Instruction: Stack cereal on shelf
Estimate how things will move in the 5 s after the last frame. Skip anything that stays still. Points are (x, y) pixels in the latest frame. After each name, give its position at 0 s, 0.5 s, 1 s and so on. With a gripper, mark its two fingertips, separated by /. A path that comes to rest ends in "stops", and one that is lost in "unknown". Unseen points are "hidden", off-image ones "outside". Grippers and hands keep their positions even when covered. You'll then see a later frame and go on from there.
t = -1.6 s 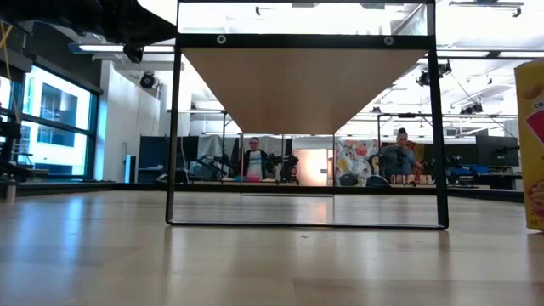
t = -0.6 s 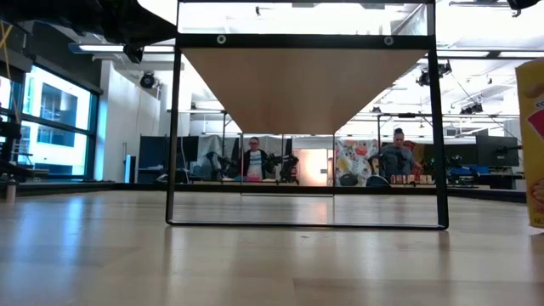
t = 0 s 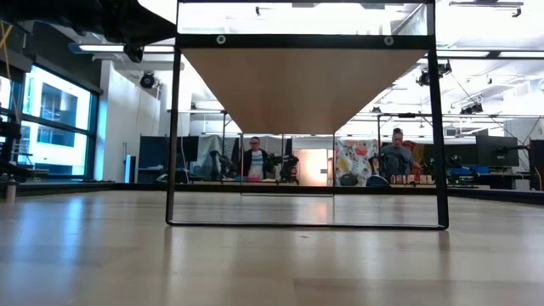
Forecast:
small round cereal cup: hidden (346, 20) (345, 24) (348, 27) (349, 34) (348, 35) (348, 35) (348, 35) (344, 34) stops
robot's right gripper: outside (341, 18)/(352, 22) (333, 45)/(344, 47) (337, 59)/(349, 61) (335, 61)/(347, 63) (326, 59)/(349, 64) (325, 43)/(347, 49) (323, 10)/(344, 19) outside (393, 15)/(405, 20) (392, 79)/(393, 80)

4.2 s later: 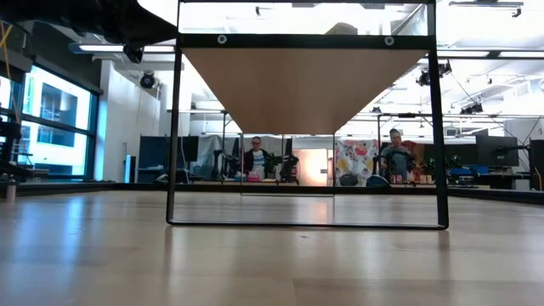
robot's left gripper: (179, 33)/(179, 33) (179, 33)/(179, 33) (179, 33)/(179, 33) (179, 33)/(179, 33) (179, 33)/(179, 33) (179, 33)/(179, 33) (179, 33)/(179, 33) (180, 25)/(180, 25) (182, 19)/(182, 19) (183, 17)/(182, 17) outside
robot's right gripper: outside (415, 44)/(424, 48) (379, 84)/(379, 84) (364, 81)/(364, 81) (351, 85)/(351, 85) (352, 83)/(352, 83) (355, 77)/(355, 77) (411, 85)/(411, 85) (422, 61)/(422, 61) (401, 33)/(401, 33) (406, 25)/(406, 25)

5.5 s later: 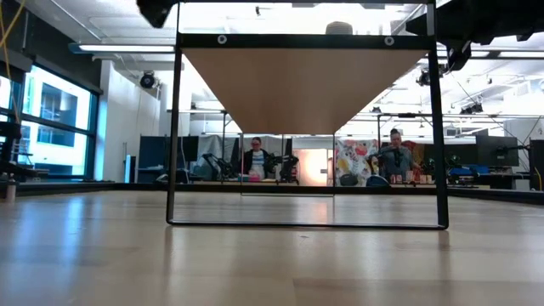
robot's left gripper: outside (42, 20)/outside (21, 60)/outside outside (6, 68)/outside outside outside outside outside (23, 48)/outside (19, 43)/outside
robot's right gripper: (406, 25)/(406, 25) (406, 27)/(406, 27) (406, 28)/(406, 28) (406, 31)/(406, 31) (406, 35)/(406, 35) (406, 36)/(406, 36) (406, 36)/(406, 36) (406, 36)/(406, 36) (406, 39)/(406, 39) (406, 44)/(406, 44) (406, 44)/(406, 44)

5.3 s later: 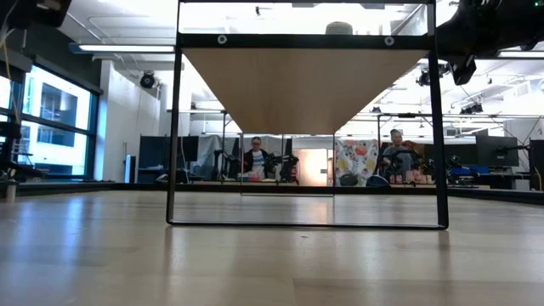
yellow cereal box: hidden hidden hidden hidden (9, 138) (9, 138) (10, 133) (12, 110) (100, 69) (209, 23) (236, 15)
robot's left gripper: outside (7, 85)/outside (38, 93)/outside (41, 103)/outside (36, 106)/outside (13, 124)/outside (9, 141)/outside (3, 124)/outside (86, 4)/outside outside (252, 18)/(245, 15)
robot's right gripper: (406, 46)/(406, 46) (406, 46)/(406, 46) (406, 46)/(406, 46) (406, 46)/(406, 46) (406, 48)/(406, 48) (406, 48)/(406, 48) (404, 57)/(404, 57) (404, 55)/(404, 55) stops

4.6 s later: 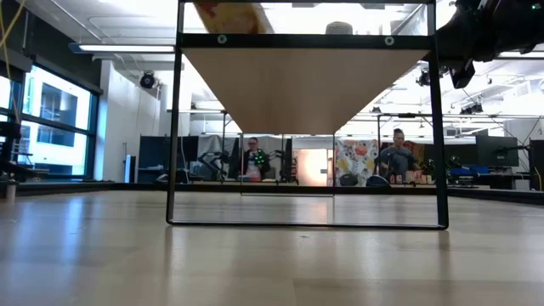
yellow cereal box: (231, 14) (237, 15) (243, 16) (246, 18) (245, 19) (244, 20) (243, 20) (243, 21) (252, 28) (254, 28) (259, 29)
robot's left gripper: outside (253, 22)/(245, 18) (252, 23)/(245, 19) (251, 27)/(245, 23) (252, 38)/(247, 33) (252, 41)/(247, 36) (250, 47)/(246, 42) (251, 47)/(246, 41) (254, 46)/(248, 40) (256, 44)/(251, 39) (265, 22)/(261, 15)

